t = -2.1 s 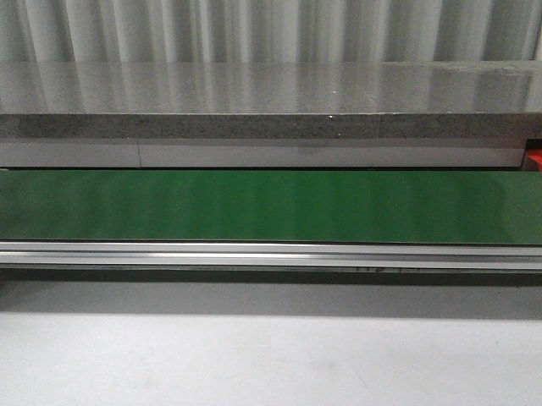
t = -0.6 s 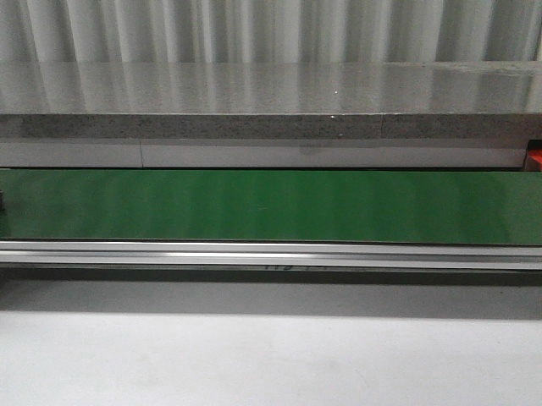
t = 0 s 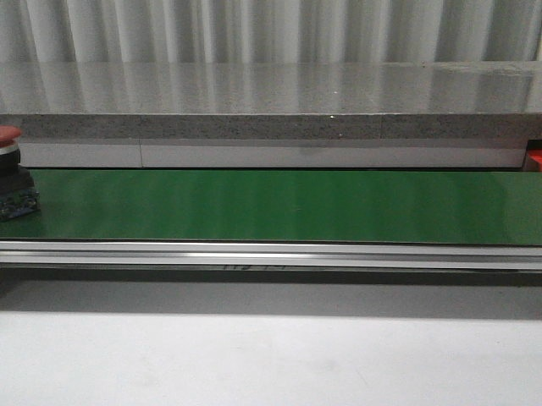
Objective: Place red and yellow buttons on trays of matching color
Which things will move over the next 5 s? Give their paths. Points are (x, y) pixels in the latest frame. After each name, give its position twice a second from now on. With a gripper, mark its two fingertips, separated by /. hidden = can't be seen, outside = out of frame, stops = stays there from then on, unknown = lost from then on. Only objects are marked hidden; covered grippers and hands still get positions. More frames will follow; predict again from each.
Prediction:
red mushroom push button: (7, 174) (34, 173) (65, 173) (98, 173) (129, 173) (160, 173) (190, 173) (224, 173) (254, 174) (285, 174) (315, 174)
yellow mushroom push button: hidden hidden hidden hidden hidden hidden hidden hidden hidden (19, 164) (34, 164)

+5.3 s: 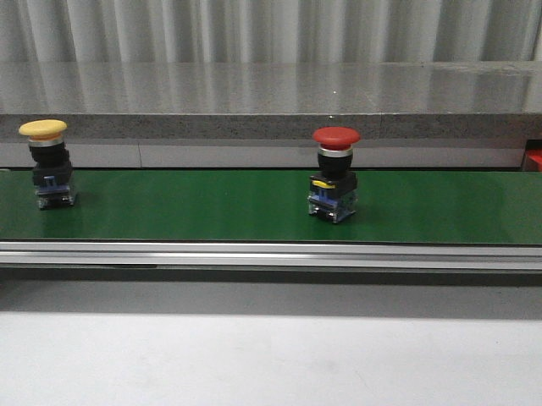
red mushroom push button: (334, 174) (367, 174) (400, 174) (432, 175) hidden hidden hidden hidden hidden hidden hidden
yellow mushroom push button: (50, 164) (80, 164) (109, 164) (139, 164) (170, 164) (201, 164) (232, 164) (263, 165) (291, 165) (319, 165) (349, 165)
robot's right gripper: outside outside outside (433, 125)/(485, 127) (442, 142)/(471, 144) outside outside outside outside outside outside

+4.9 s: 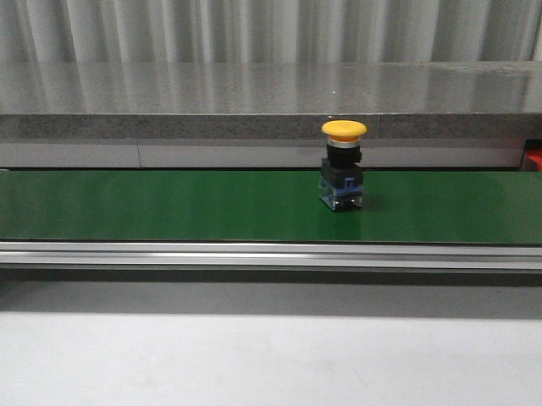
yellow mushroom push button: (342, 165) (375, 165) (408, 166) hidden hidden hidden hidden hidden hidden hidden hidden
robot's right gripper: outside (508, 86)/outside (387, 142)/(435, 141) (419, 125)/(447, 127) outside outside outside outside outside outside outside

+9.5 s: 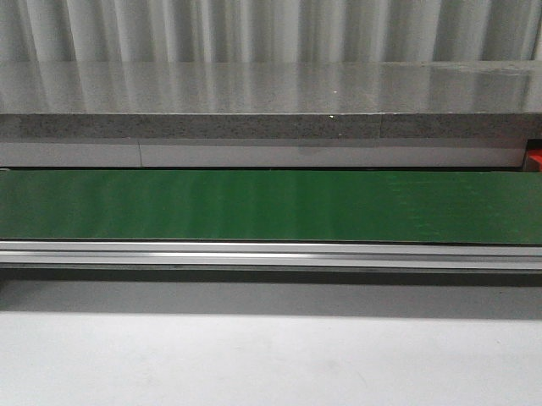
red mushroom push button: hidden hidden hidden hidden hidden hidden (11, 176) (36, 176) (67, 175) (98, 175) (127, 175)

